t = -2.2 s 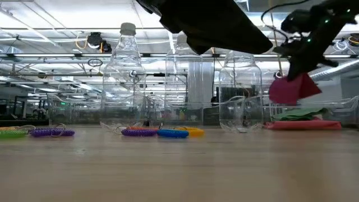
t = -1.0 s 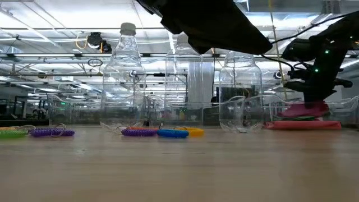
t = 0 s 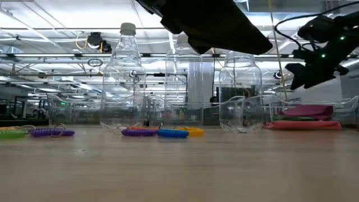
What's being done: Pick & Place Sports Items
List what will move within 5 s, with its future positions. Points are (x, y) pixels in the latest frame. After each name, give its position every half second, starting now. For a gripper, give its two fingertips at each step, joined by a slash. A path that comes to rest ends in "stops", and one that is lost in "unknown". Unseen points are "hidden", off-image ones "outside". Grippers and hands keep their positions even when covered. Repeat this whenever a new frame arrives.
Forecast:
clear bottle with tapered neck: (240, 81) (240, 81) (240, 81) (240, 81) (240, 81) (240, 81) (240, 81) (240, 81) (240, 81) (237, 74) (231, 63)
left gripper: (273, 45)/(270, 49) (273, 49)/(270, 52) (270, 47)/(267, 50) (266, 39)/(263, 43) outside (82, 19)/(80, 23) (64, 29)/(62, 33) (60, 32)/(58, 36) (60, 32)/(58, 36) (60, 34)/(58, 38) (59, 36)/(58, 40)
right gripper: (291, 90)/(305, 88) (312, 104)/(315, 105) (311, 105)/(315, 105) (300, 84)/(303, 85) (282, 60)/(285, 62) (266, 45)/(268, 48) (254, 37)/(255, 45) (242, 32)/(246, 44) (234, 33)/(238, 45) (231, 28)/(233, 38) (231, 15)/(233, 24)

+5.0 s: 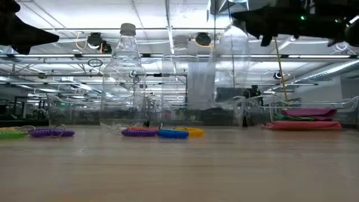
clear bottle with tapered neck: (231, 63) (225, 54) (216, 81) (217, 91) stops
clear bottle with round shoulders: (180, 83) (171, 84) stops
left gripper: (59, 36)/(58, 40) (59, 37)/(58, 40) (59, 37)/(58, 41) (59, 40)/(57, 44) (58, 41)/(57, 45) (58, 41)/(57, 45) (58, 41)/(57, 45) (58, 41)/(57, 45) (61, 37)/(59, 42) (72, 16)/(73, 28) (95, 1)/(95, 17)
right gripper: (231, 15)/(233, 24) (212, 14)/(217, 21) (200, 49)/(207, 53) (202, 61)/(209, 63) (205, 61)/(212, 65) (205, 60)/(212, 64) (207, 56)/(215, 60) (211, 50)/(221, 55) (218, 40)/(226, 47) (232, 19)/(227, 30) (240, 9)/(229, 23)

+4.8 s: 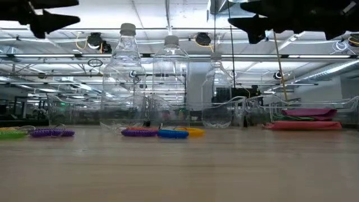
left gripper: (79, 3)/(81, 20) (119, 0)/(118, 13) (126, 21)/(122, 34) (131, 21)/(127, 34) (120, 19)/(118, 32) (117, 19)/(115, 31) (112, 17)/(113, 30) (107, 14)/(110, 28) (110, 20)/(116, 35) (125, 27)/(129, 41) (132, 27)/(134, 41)
right gripper: (240, 6)/(228, 20) (240, 9)/(229, 23) (248, 5)/(236, 19) (248, 6)/(235, 20) (249, 8)/(235, 22) stops

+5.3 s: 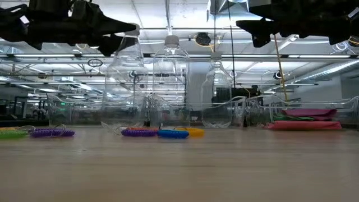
clear bottle with tapered neck: (127, 80) (124, 80) (116, 74) (115, 61) (138, 46) (162, 65) (166, 84) (167, 91) (168, 91) (170, 91) (169, 88)
left gripper: (136, 27)/(135, 41) (138, 30)/(139, 38) (136, 24)/(136, 32) (135, 14)/(133, 21) (143, 5)/(139, 11) (161, 28)/(157, 34) (169, 51)/(164, 55) (171, 58)/(166, 62) (173, 58)/(167, 63) (174, 58)/(167, 64) (171, 53)/(166, 58)

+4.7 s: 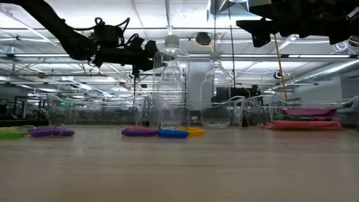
left gripper: (174, 58)/(167, 64) (170, 50)/(165, 55) (174, 54)/(168, 59) (175, 54)/(168, 59) (176, 54)/(169, 58) (177, 53)/(169, 58) (174, 56)/(166, 60) (172, 58)/(166, 61) stops

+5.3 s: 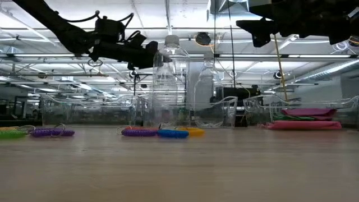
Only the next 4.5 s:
left gripper: (172, 60)/(164, 62) (172, 58)/(161, 63) (165, 52)/(154, 57) (153, 43)/(145, 50) (148, 20)/(145, 31) (154, 4)/(158, 18) (153, 14)/(156, 27) (153, 24)/(154, 37) (165, 31)/(161, 44) (180, 36)/(171, 46)

